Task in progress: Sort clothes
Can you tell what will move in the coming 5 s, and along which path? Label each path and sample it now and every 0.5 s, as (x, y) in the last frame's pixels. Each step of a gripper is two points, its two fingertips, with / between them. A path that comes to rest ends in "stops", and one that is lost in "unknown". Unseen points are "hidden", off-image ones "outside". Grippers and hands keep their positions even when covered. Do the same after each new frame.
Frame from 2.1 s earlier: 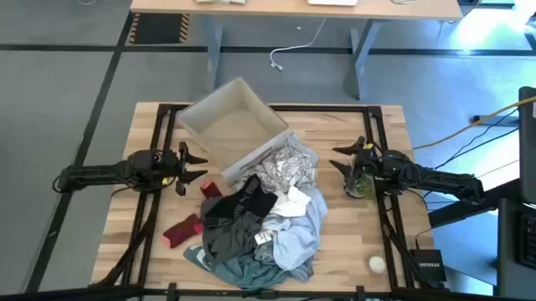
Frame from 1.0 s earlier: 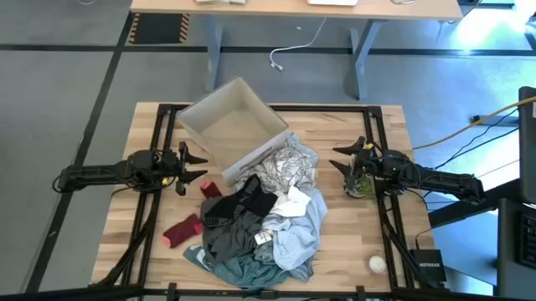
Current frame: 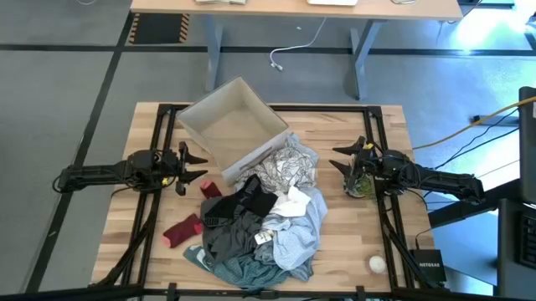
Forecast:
robot's left gripper: (208, 162)/(208, 171) (208, 162)/(208, 171) (208, 162)/(208, 171) (208, 162)/(208, 171) (208, 162)/(208, 171) (208, 162)/(208, 171) (199, 152)/(199, 162) (196, 150)/(194, 158) (182, 140)/(182, 151) (166, 132)/(168, 143) (165, 130)/(167, 141)
robot's right gripper: (329, 161)/(332, 149) (329, 161)/(332, 149) (329, 161)/(332, 149) (329, 161)/(332, 149) (329, 161)/(332, 149) (329, 161)/(332, 149) (330, 160)/(332, 151) (336, 160)/(334, 150) (328, 158)/(327, 145) (278, 176)/(276, 162) (254, 200)/(252, 187)

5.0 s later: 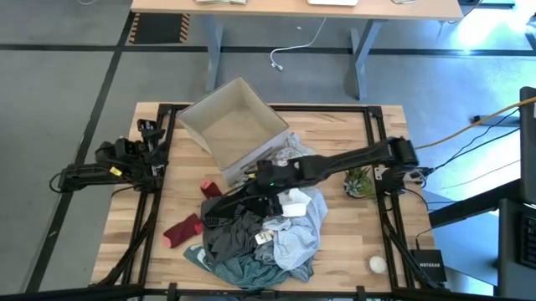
black sock with gray markings: (241, 204) (233, 197) (224, 191) (233, 140) (241, 125) (243, 134) (245, 144) (245, 147) (245, 147) (245, 147) hidden
dark gray garment: (230, 229) (230, 229) (230, 229) (230, 229) (230, 229) (230, 229) (230, 229) (230, 228) (230, 227) (230, 218) (233, 178)
robot's right gripper: (254, 200)/(252, 187) (249, 196)/(248, 194) (234, 161)/(234, 161) (242, 84)/(243, 82) (248, 100)/(253, 90) (262, 124)/(265, 109) (261, 203)/(257, 189) (255, 227)/(250, 215) (249, 221)/(248, 218) (244, 198)/(244, 198) (234, 140)/(234, 139)

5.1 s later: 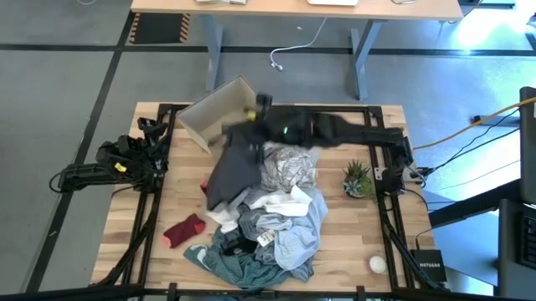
dark gray garment: (234, 170) (254, 102) (234, 113) (247, 145) stops
black garment: (240, 245) (240, 245) (240, 245) (240, 245) (240, 245) (240, 245) (240, 245) (240, 245) (240, 245) (238, 233) (229, 194)
teal patterned garment: (234, 262) (234, 262) (234, 262) (234, 262) (234, 262) (234, 262) (234, 262) (234, 262) (234, 262) (230, 258) (224, 253)
small white sock: (224, 215) (224, 215) (224, 215) (224, 215) (224, 215) (224, 215) (224, 215) (224, 215) (223, 214) (216, 211) (207, 207)
robot's left gripper: (168, 124)/(170, 134) (167, 124)/(170, 134) (167, 124)/(170, 134) (168, 124)/(170, 134) (169, 125)/(171, 134) (178, 129)/(179, 138) stops
robot's right gripper: (234, 122)/(234, 121) (238, 46)/(239, 45) (238, 69)/(239, 68) (258, 143)/(259, 133) (238, 210)/(235, 199) (244, 245)/(240, 236) (244, 252)/(241, 243) (245, 259)/(243, 248) (240, 241)/(239, 237) (230, 219)/(230, 219) (223, 166)/(224, 165)

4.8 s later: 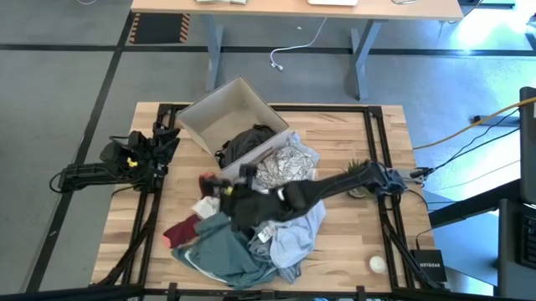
black garment: (236, 214) (224, 164) (229, 124) (235, 123) (240, 138) stops
white cloth: hidden (281, 201) (281, 201) (281, 201) (281, 201) (281, 201) (281, 201) (280, 200) (279, 199) (275, 194) (262, 175)
robot's left gripper: (180, 130)/(180, 138) (180, 130)/(180, 139) (181, 130)/(181, 139) (181, 131)/(181, 139) (184, 137)/(183, 146) (199, 144)/(199, 154) (218, 148)/(219, 158) (221, 140)/(223, 151) (225, 138)/(227, 148) (225, 135)/(228, 146) (224, 133)/(227, 144)
robot's right gripper: (223, 188)/(224, 187) (216, 127)/(217, 126) (227, 79)/(228, 78) (232, 91)/(234, 88) (233, 123)/(242, 109) (275, 174)/(280, 158) (290, 209)/(289, 195) (290, 208)/(290, 193) (286, 205)/(286, 192) (282, 191)/(282, 190) (277, 175)/(277, 174)

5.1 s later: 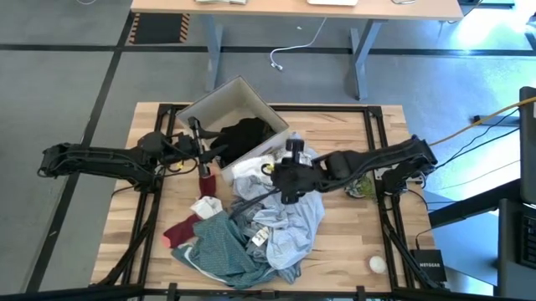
white cloth: (259, 170) (241, 123) (237, 125) (240, 143) stops
gray and white striped garment: (280, 170) (280, 170) (280, 170) (280, 170) (280, 170) (280, 170) (279, 170) (278, 169) (279, 164) (279, 152) (278, 137)
robot's right gripper: (274, 166)/(275, 164) (254, 123)/(255, 120) (249, 124)/(252, 117) (267, 135)/(271, 120) (293, 183)/(292, 169) (283, 187)/(281, 174) (276, 182)/(276, 170) (279, 180)/(278, 179) (284, 168)/(284, 166) (290, 147)/(290, 146) (284, 125)/(285, 123)

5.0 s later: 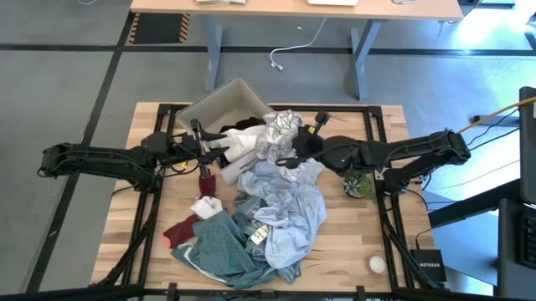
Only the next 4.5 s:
gray and white striped garment: (278, 137) (276, 115) (267, 98) (253, 108) (256, 125) (259, 133) stops
light blue shirt: (289, 200) (289, 199) (289, 199) (289, 199) (289, 199) (289, 199) (289, 198) (288, 195) (289, 191) (289, 189)
robot's right gripper: (284, 125)/(285, 123) (286, 97)/(288, 95) (272, 70)/(274, 68) (248, 89)/(249, 86) (263, 119)/(268, 106) (288, 167)/(289, 150) (290, 218)/(288, 202) (288, 221)/(288, 207) (303, 171)/(308, 159) (288, 233)/(288, 216)

